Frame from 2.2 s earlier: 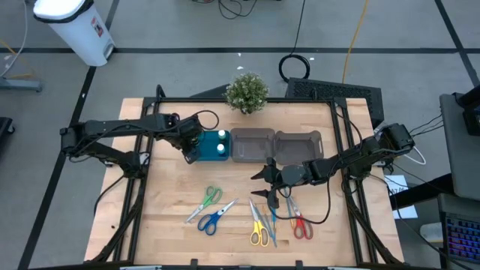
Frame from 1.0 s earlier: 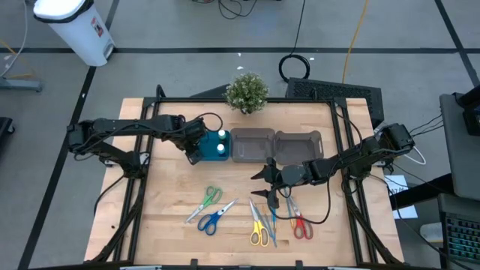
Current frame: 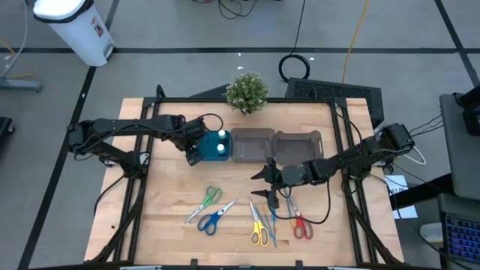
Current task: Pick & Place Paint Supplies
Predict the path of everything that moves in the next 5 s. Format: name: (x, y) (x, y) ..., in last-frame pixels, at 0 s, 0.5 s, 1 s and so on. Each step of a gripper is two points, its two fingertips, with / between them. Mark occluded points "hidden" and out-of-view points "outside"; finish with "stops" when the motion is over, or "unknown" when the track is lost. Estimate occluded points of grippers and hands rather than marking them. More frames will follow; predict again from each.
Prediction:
robot's left gripper: (190, 145)/(196, 155) (193, 140)/(199, 150) (192, 136)/(197, 147) (175, 129)/(179, 141) (183, 144)/(186, 156) (183, 153)/(182, 167) (182, 156)/(179, 170) (183, 162)/(180, 176) stops
robot's right gripper: (250, 192)/(250, 179) (250, 192)/(250, 179) (251, 192)/(251, 179) (251, 192)/(251, 179) (251, 192)/(251, 179) (251, 192)/(251, 179) (255, 205)/(252, 193) (304, 268)/(286, 260) (304, 236)/(306, 223) (308, 231)/(312, 220) (310, 216)/(315, 209)

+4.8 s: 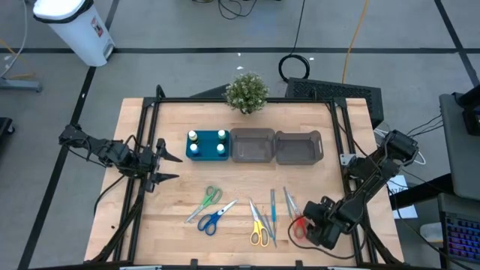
red-handled scissors: (300, 222) (300, 220) (301, 215) (301, 211) (296, 194) (290, 168) (293, 153) (297, 145) stops
robot's right gripper: (310, 223)/(315, 214) (310, 213)/(312, 208) (310, 210)/(310, 209) (310, 209)/(310, 208) (301, 197)/(301, 196) (296, 165)/(296, 164) (305, 142)/(305, 141) (306, 141)/(306, 140) stops

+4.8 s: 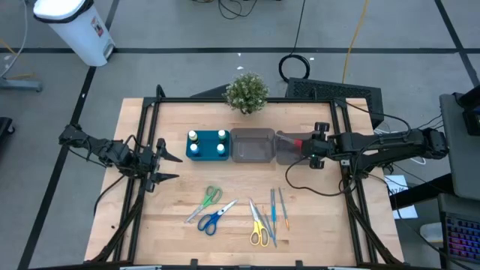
robot's left gripper: (183, 162)/(179, 176) (183, 162)/(179, 176) (183, 162)/(179, 176) (183, 162)/(179, 176) (182, 160)/(178, 175) (177, 155)/(173, 170) (196, 170)/(190, 184) (215, 183)/(212, 197) (216, 189)/(219, 201) (206, 179)/(212, 189) (204, 182)/(210, 192)
robot's right gripper: (309, 142)/(309, 138) (305, 142)/(307, 137) (277, 154)/(279, 146) (276, 180)/(273, 167) (279, 183)/(276, 172) stops

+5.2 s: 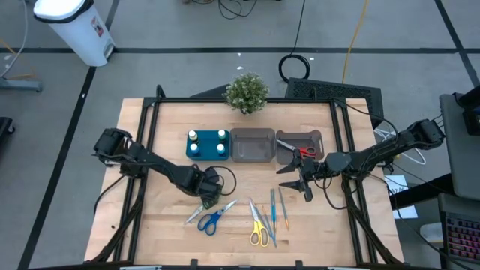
green-handled scissors: (206, 203) (208, 198) (210, 193) (214, 193) (217, 204) (218, 216) (220, 223) (225, 223) stops
robot's left gripper: (205, 182)/(211, 191) (208, 185)/(209, 187) (215, 178)/(216, 179) (222, 178)/(222, 180) (229, 186)/(230, 188) (234, 204)/(234, 207) (229, 208)/(229, 210) (234, 207)/(234, 209) (240, 214)/(239, 217) (240, 214)/(239, 216) (241, 210)/(240, 213)
robot's right gripper: (279, 183)/(276, 173) (279, 183)/(276, 173) (278, 183)/(276, 173) (275, 184)/(273, 174) (250, 196)/(248, 185) (234, 211)/(232, 200) (233, 210)/(232, 201) (234, 217)/(233, 210) (235, 220)/(233, 214) (234, 221)/(234, 220) (235, 221)/(234, 220)

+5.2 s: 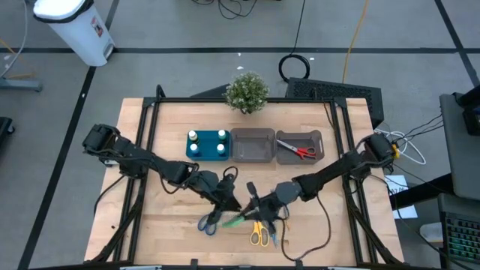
green-handled scissors: (229, 224) (251, 198) (273, 172) (295, 146) (296, 150) (296, 154) (299, 147) (301, 140) (303, 136) (301, 140) (300, 143)
robot's left gripper: (242, 207)/(241, 210) (245, 196)/(245, 199) (245, 195)/(245, 198) stops
robot's right gripper: (239, 222)/(238, 221) (245, 215)/(245, 214) (278, 183)/(278, 181) (305, 150)/(306, 149) (312, 144)/(313, 143) (306, 156)/(306, 155) (280, 157)/(280, 156) (307, 126)/(308, 125) (302, 135)/(303, 134) (296, 140)/(297, 138) (295, 142)/(299, 136)

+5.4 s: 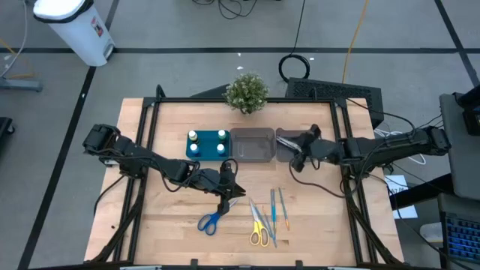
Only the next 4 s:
robot's left gripper: (246, 191)/(246, 195) (246, 191)/(246, 195) (246, 191)/(246, 195) (247, 191)/(247, 194) (225, 183)/(225, 186) (198, 178)/(198, 181) (200, 178)/(199, 182) (203, 160)/(204, 162) (207, 171)/(207, 173)
robot's right gripper: (286, 145)/(290, 138) (270, 178)/(269, 170) (267, 199)/(264, 190) (267, 198)/(264, 189) (285, 199)/(281, 191) (302, 193)/(298, 184) (308, 188)/(304, 179) stops

